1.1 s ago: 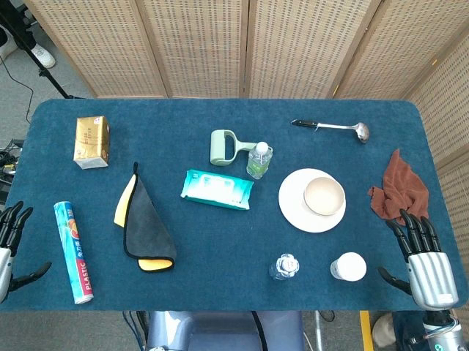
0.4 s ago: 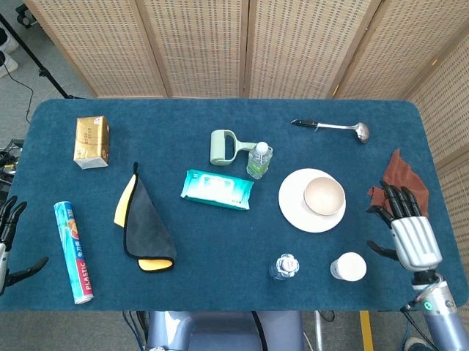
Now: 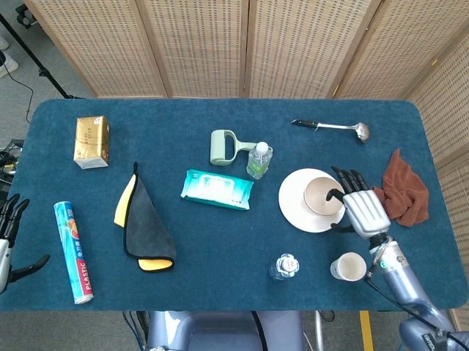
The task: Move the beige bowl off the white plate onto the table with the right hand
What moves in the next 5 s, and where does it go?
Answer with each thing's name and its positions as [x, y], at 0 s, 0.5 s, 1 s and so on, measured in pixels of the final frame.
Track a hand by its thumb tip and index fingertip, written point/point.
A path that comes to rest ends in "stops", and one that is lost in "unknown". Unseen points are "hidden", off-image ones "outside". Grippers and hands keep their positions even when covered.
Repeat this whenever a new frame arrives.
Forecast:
beige bowl: [325, 195] [325, 195] [325, 195] [325, 195] [322, 195] [319, 192] [333, 195] [370, 210] [379, 225] [377, 232] [379, 234]
right robot hand: [331, 225]/[328, 200] [320, 217]/[319, 203] [323, 216]/[322, 208] [322, 216]/[322, 210] [322, 215]/[322, 211] [321, 213]/[322, 210] [337, 217]/[338, 214] [376, 234]/[376, 230] [385, 248]/[385, 242] [385, 258]/[378, 241] [388, 263]/[380, 233]

